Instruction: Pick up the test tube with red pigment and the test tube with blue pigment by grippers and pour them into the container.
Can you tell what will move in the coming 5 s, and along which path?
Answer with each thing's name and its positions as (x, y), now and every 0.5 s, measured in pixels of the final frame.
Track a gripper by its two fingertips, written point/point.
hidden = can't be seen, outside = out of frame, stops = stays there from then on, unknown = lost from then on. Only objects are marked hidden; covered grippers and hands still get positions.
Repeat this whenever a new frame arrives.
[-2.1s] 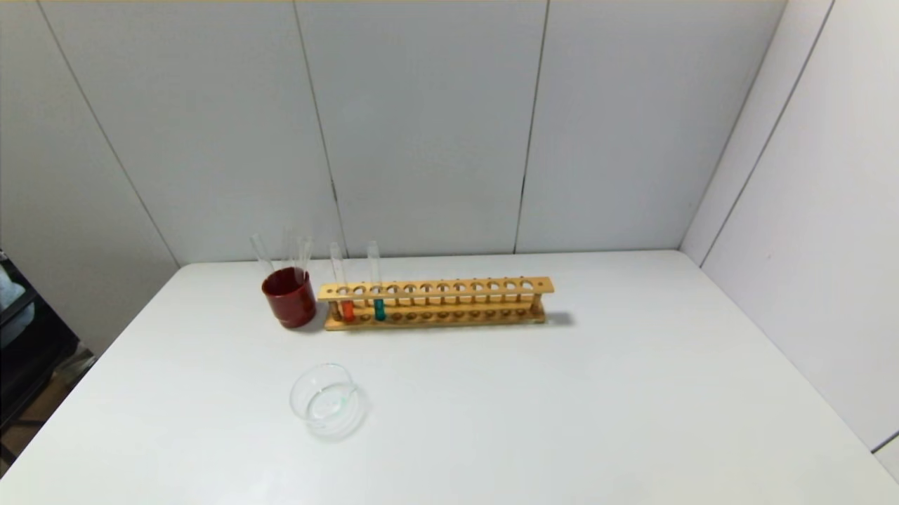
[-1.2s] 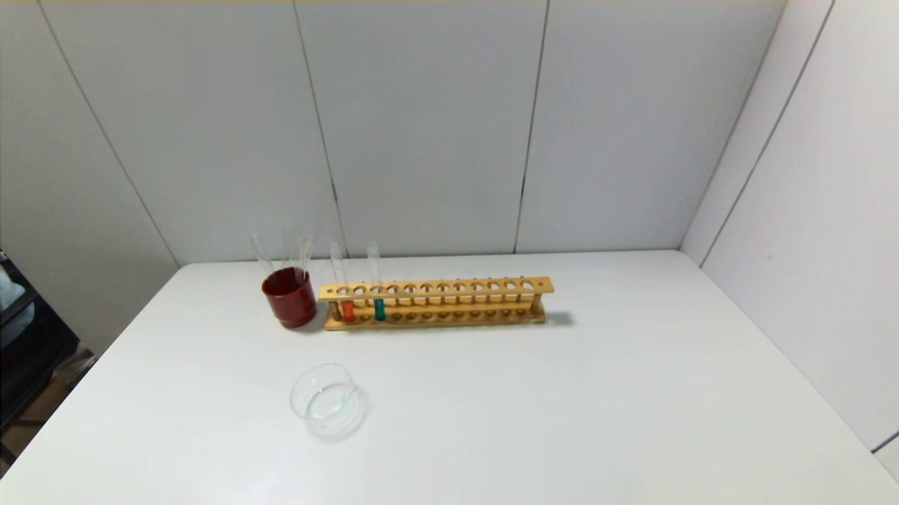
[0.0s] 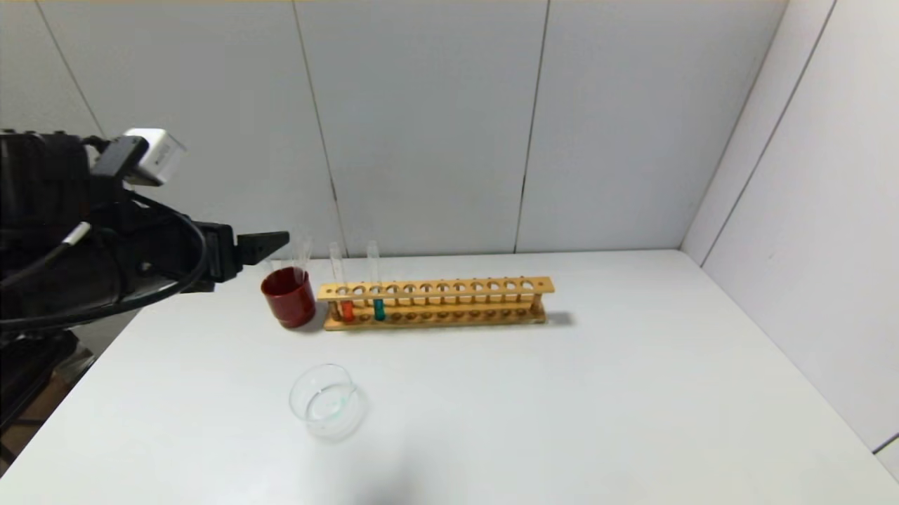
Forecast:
test tube with red pigment: (341, 282) (341, 282) (341, 282) (341, 282) (341, 282) (327, 259) (308, 229) (289, 198) (250, 234) (205, 287) (194, 317)
robot's left gripper: (223, 233)/(288, 240) (277, 262)/(334, 267) (302, 276)/(355, 278) (311, 271)/(362, 271) (323, 274)/(367, 275) (340, 275)/(350, 276) (336, 252)/(344, 253) (298, 190)/(308, 190) (240, 234)/(252, 239) (225, 287)/(233, 297) (221, 318)/(224, 331)

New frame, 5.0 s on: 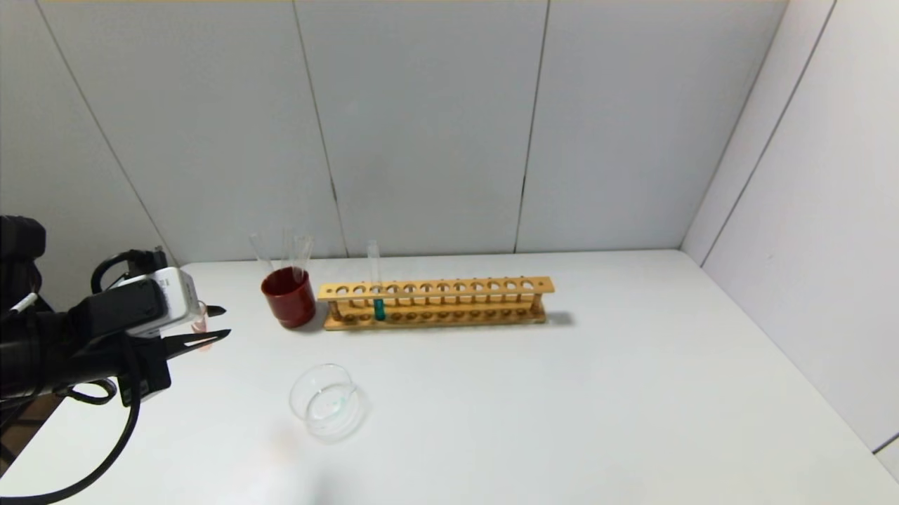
test tube with red pigment: (194, 317) (215, 325) (247, 320) (278, 314) (283, 316) (288, 318) (292, 319) (293, 317) stops
robot's left gripper: (221, 318)/(224, 331) (234, 313)/(234, 326) (269, 327)/(267, 340) (293, 315)/(291, 325) (292, 323)/(288, 333) (303, 325)/(298, 334) (307, 324)/(302, 333) (311, 323)/(305, 331) (311, 319)/(305, 326) stops

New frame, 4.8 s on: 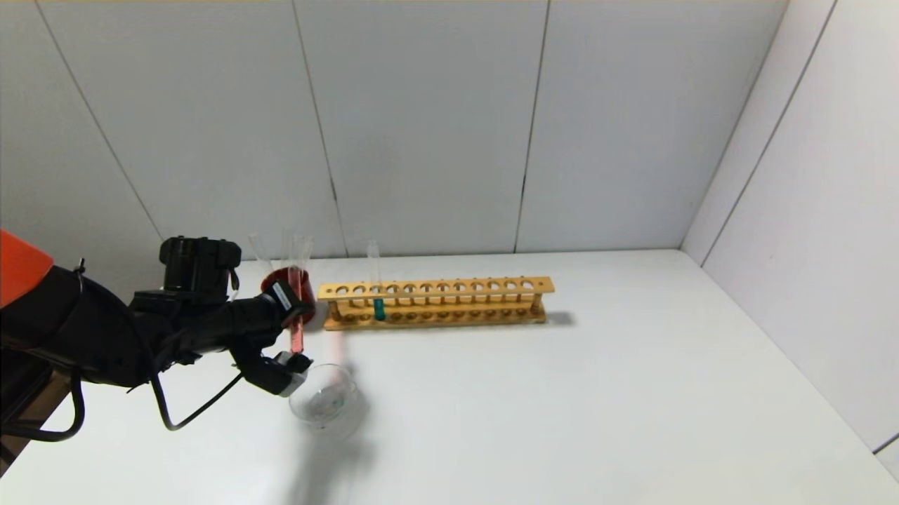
test tube with red pigment: (296, 311) (300, 311) (304, 308) (307, 303) (308, 295) (306, 294) (305, 295) (296, 299) (267, 256) (246, 210) (254, 205)
robot's left gripper: (311, 312)/(305, 319) (315, 311)/(309, 317) (319, 308)/(312, 313) (323, 305)/(317, 310) (323, 298)/(317, 303) (323, 296)/(317, 301) (323, 296)/(316, 301) (308, 288)/(303, 296) (229, 246)/(233, 258) (249, 208)/(259, 214) (262, 204)/(272, 206)

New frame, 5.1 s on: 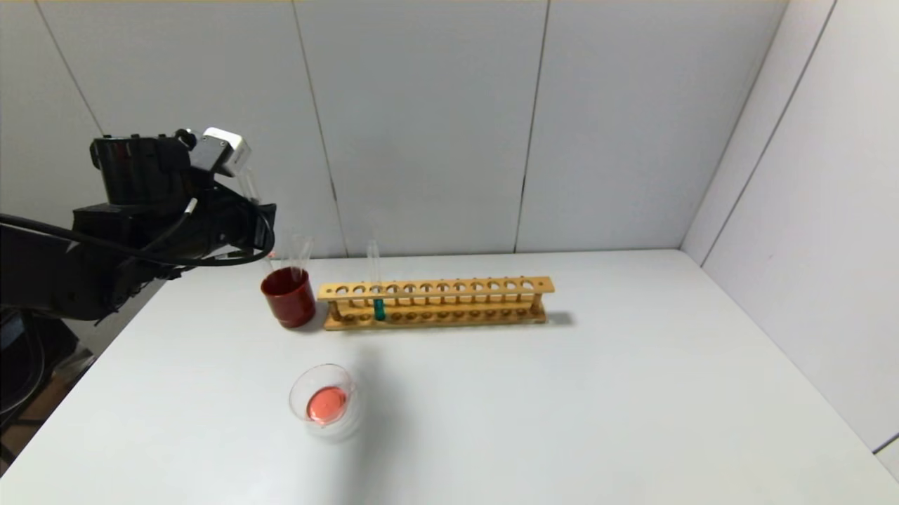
test tube with red pigment: (256, 206) (266, 231) (274, 248) (278, 266) (273, 287) stops
robot's left gripper: (263, 207)/(273, 210) (269, 224)/(278, 226) (279, 236)/(288, 237) (281, 244)/(295, 247) (256, 226)/(305, 235) (232, 196)/(292, 207) (263, 228)/(325, 239) (302, 244)/(363, 248) (327, 255)/(383, 260) (343, 263)/(394, 268) (368, 265)/(385, 267)

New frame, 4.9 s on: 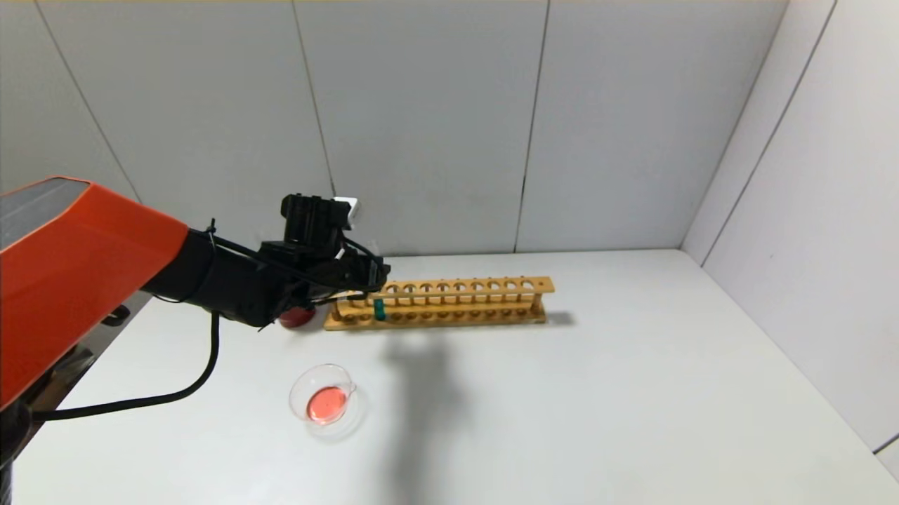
test tube with blue pigment: (377, 281) (376, 274) (371, 265) (341, 246) (310, 227) (296, 275) (281, 298) (282, 314) (280, 321) (278, 327) (285, 333)
robot's left gripper: (359, 265)/(388, 268) (376, 269)/(383, 269) (372, 247)/(380, 248) (350, 187)/(359, 190) (316, 215)/(325, 220) (299, 276)/(307, 284) (289, 304)/(294, 314) (296, 317)/(297, 327) (280, 319)/(279, 329) (282, 329)/(281, 339) (293, 335)/(292, 344)

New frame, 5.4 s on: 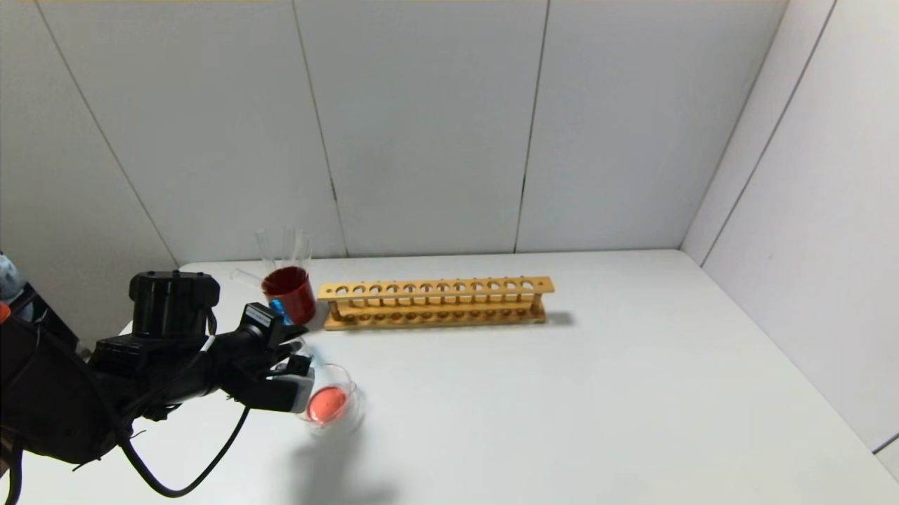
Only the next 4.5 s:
test tube with blue pigment: (292, 328) (297, 325) (306, 314) (309, 315) (306, 317) (302, 310) (303, 304) (304, 299) (305, 293) (307, 287)
robot's left gripper: (304, 337)/(302, 346) (307, 336)/(304, 344) (317, 322)/(314, 330) (320, 323)/(316, 331) (316, 325)/(312, 332) (314, 320)/(310, 327) (317, 316)/(313, 322) (317, 306)/(313, 312) (316, 299)/(312, 304) (318, 293)/(314, 298)

